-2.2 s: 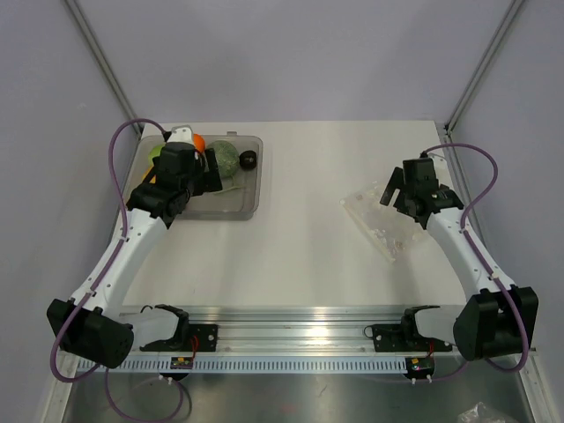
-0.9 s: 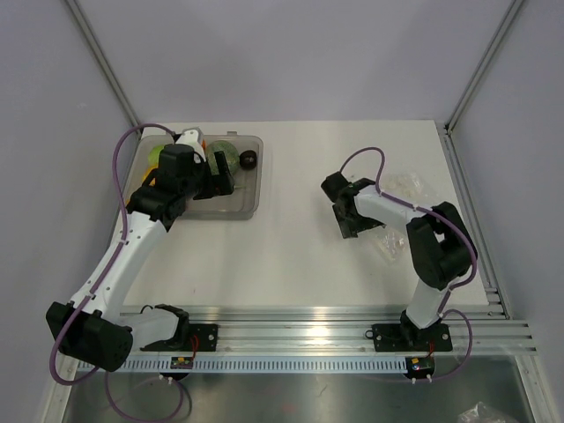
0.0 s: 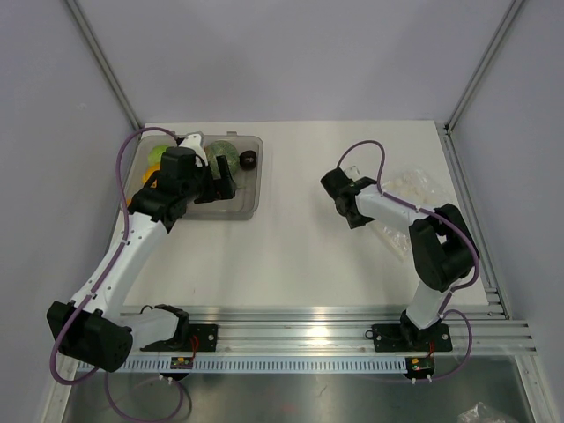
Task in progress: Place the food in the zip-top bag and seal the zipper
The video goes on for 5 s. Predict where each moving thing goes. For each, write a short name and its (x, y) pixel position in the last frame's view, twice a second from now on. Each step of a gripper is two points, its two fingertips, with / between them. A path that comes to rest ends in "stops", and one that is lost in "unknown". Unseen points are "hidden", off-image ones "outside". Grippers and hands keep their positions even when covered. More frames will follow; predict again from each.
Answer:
clear zip-top bag: (399, 210) (394, 207) (387, 203) (348, 194) (332, 198) (323, 200) (324, 197) (330, 177) (319, 203) (307, 201) (310, 196)
robot's left gripper: (205, 190)/(235, 186) (207, 192)/(236, 188) (210, 195)/(239, 192) (238, 191)/(264, 191) (277, 209)/(299, 208) (296, 211)/(310, 209) (298, 198)/(298, 198) (288, 182)/(288, 182) (286, 205)/(286, 205) (264, 194)/(264, 194) (260, 189)/(271, 191)
robot's right gripper: (366, 222)/(381, 216) (374, 226)/(385, 220) (374, 208)/(374, 208) (328, 191)/(328, 191) (312, 194)/(312, 194) (313, 198)/(313, 198) (352, 195)/(352, 195) (366, 175)/(366, 175) (340, 200)/(340, 200) (323, 186)/(323, 186) (322, 184)/(322, 184)

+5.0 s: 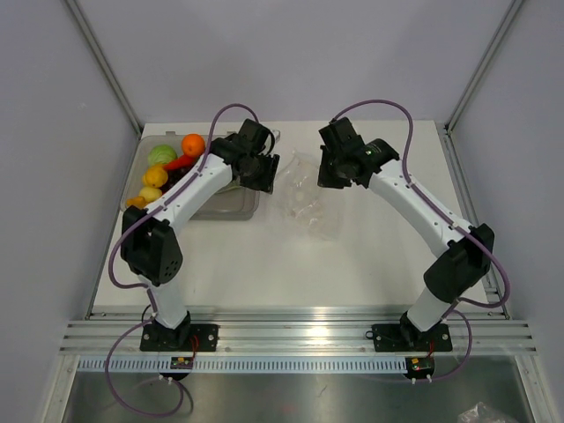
clear zip-top bag: (310, 196) (314, 198) (320, 202) (324, 200) (326, 199) (326, 198) (327, 198) (325, 197) (323, 196) stops
green netted melon: (221, 159) (221, 159) (221, 159) (221, 159) (221, 159) (221, 159) (221, 159) (221, 159) (221, 159) (221, 162) (225, 170)
orange: (193, 145) hidden hidden hidden (193, 145) (193, 145) (193, 145) (194, 145) (195, 145) (198, 148) (208, 155)
robot's left gripper: (260, 189)/(271, 191) (255, 171)/(280, 175) (207, 155)/(236, 150) (219, 183)/(234, 180) (237, 185)/(250, 185) (244, 179)/(250, 182) (248, 175)/(257, 178) (247, 183)/(254, 185) (244, 192)/(251, 192) (233, 202)/(237, 201) (212, 210)/(222, 207)
robot's right gripper: (322, 184)/(322, 184) (321, 186)/(321, 186) (321, 186)/(321, 186) (322, 186)/(322, 186) (320, 186)/(320, 186) (318, 186)/(318, 186) (317, 186)/(317, 186) (316, 185)/(316, 185) (314, 185)/(314, 185) (313, 186)/(313, 186) (310, 188)/(310, 188)

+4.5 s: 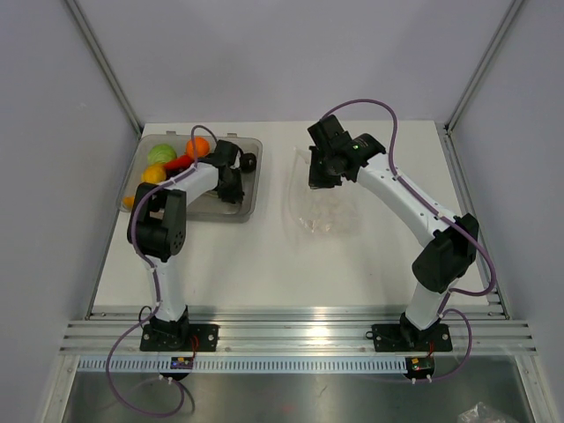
clear zip-top bag: (322, 197) (321, 197) (320, 198) (320, 199) (321, 199) (319, 197) (315, 193) stops
green netted melon: (221, 161) (225, 169) (228, 177) (227, 177) (229, 180) (232, 177) (233, 184) (224, 190) (216, 201) stops
orange: (197, 148) (207, 154) (217, 160) (217, 160) (215, 165) (216, 165) (217, 165) (217, 165) hidden (217, 165) hidden
robot's left gripper: (235, 202)/(240, 201) (212, 211)/(222, 207) (212, 205)/(218, 202) (198, 207)/(209, 200) (209, 211)/(210, 211) (203, 174)/(203, 174) (207, 179)/(211, 177) (217, 150)/(231, 147) (270, 193)/(283, 191) (289, 193)/(289, 193) (284, 192)/(284, 192)
robot's right gripper: (313, 186)/(313, 186) (310, 188)/(310, 188) (310, 189)/(310, 189) (310, 190)/(310, 190) (310, 190)/(310, 190) (310, 190)/(310, 190) (309, 184)/(309, 184) (305, 186)/(305, 186) (305, 188)/(305, 188) (313, 190)/(313, 190) (353, 172)/(353, 172)

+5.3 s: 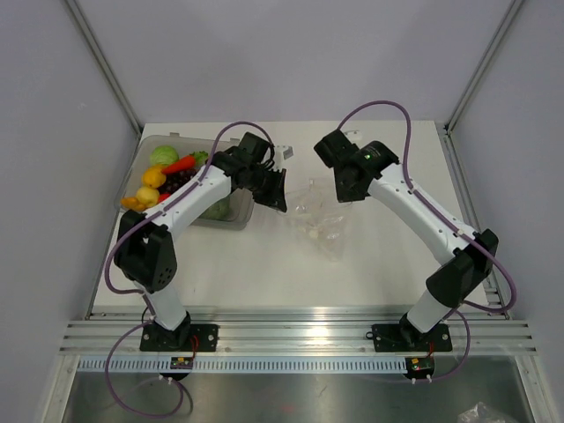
clear zip-top bag: (317, 215) (310, 209) (309, 203) (315, 202) (319, 200) (321, 200) (324, 201) (325, 201) (325, 201) (324, 202) (321, 203)
green netted melon: (211, 201) (211, 201) (211, 201) (211, 201) (211, 201) (211, 201) (211, 202) (221, 189) (233, 184) (247, 169) (270, 191)
robot's left gripper: (286, 209)/(286, 209) (275, 204)/(276, 204) (261, 191)/(274, 196) (213, 156)/(240, 157) (176, 197)/(195, 184) (182, 185)/(195, 177) (187, 197)/(200, 189) (195, 198)/(195, 198) (197, 179)/(197, 179) (205, 149)/(205, 149) (237, 154)/(237, 154)
robot's right gripper: (353, 197)/(353, 197) (334, 196)/(334, 196) (318, 188)/(318, 188) (317, 188)/(317, 188) (314, 188)/(314, 188) (311, 187)/(311, 187) (309, 190)/(309, 190) (308, 191)/(308, 191) (308, 191)/(308, 191) (308, 190)/(308, 190) (303, 191)/(303, 191)

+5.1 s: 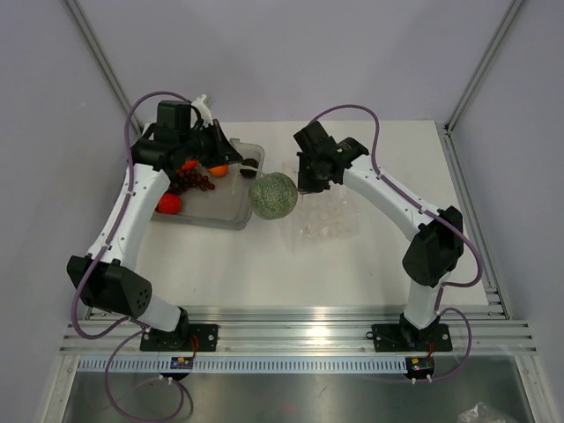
clear zip-top bag: (320, 203) (307, 201) (302, 209) (294, 210) (289, 207) (271, 206) (284, 199) (268, 197) (261, 197) (263, 217) (264, 213)
green netted melon: (273, 196) (271, 209) (258, 202) (249, 201) (248, 208) (244, 197) (257, 203) (251, 193) (250, 190) (267, 219) (277, 226)
robot's left gripper: (241, 158)/(241, 158) (252, 169)/(252, 169) (237, 163)/(238, 163) (236, 161)/(236, 160) (242, 168)/(242, 168) (227, 158)/(227, 158) (234, 169)/(234, 169) (228, 163)/(228, 163) (231, 158)/(231, 158) (251, 182)/(251, 182) (256, 192)/(270, 189)
robot's right gripper: (302, 191)/(302, 191) (291, 191)/(291, 191) (285, 194)/(285, 194) (276, 193)/(276, 193) (268, 194)/(268, 194) (260, 187)/(260, 187) (252, 182)/(252, 182) (251, 186)/(251, 186) (246, 186)/(246, 186) (256, 180)/(256, 180) (259, 179)/(259, 179)

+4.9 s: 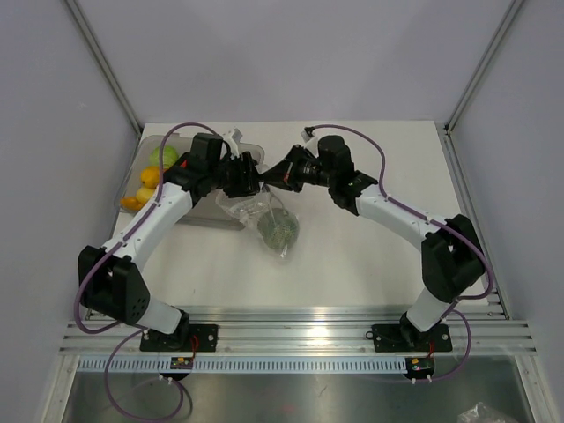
clear zip-top bag: (264, 215) (259, 203) (256, 213) (258, 207) (274, 184) (307, 179) (321, 207) stops
green netted melon: (278, 228) (275, 213) (270, 229) (271, 225) (275, 204) (309, 193) (326, 223) (330, 222) stops
robot's left gripper: (258, 191)/(269, 188) (249, 178)/(256, 178) (217, 192)/(241, 185) (226, 207)/(229, 206) (267, 172)/(267, 172) (287, 183)/(287, 183) (288, 184)/(298, 183) (200, 158)/(220, 151) (154, 182)/(175, 169) (126, 197)/(147, 180) (132, 204)/(149, 189)
robot's right gripper: (259, 179)/(259, 179) (260, 178)/(260, 178) (261, 185)/(261, 185) (263, 185)/(263, 185) (294, 167)/(294, 167) (342, 184)/(342, 184) (340, 187)/(340, 187) (339, 186)/(339, 186) (336, 184)/(336, 184) (330, 182)/(330, 182) (326, 183)/(326, 183)

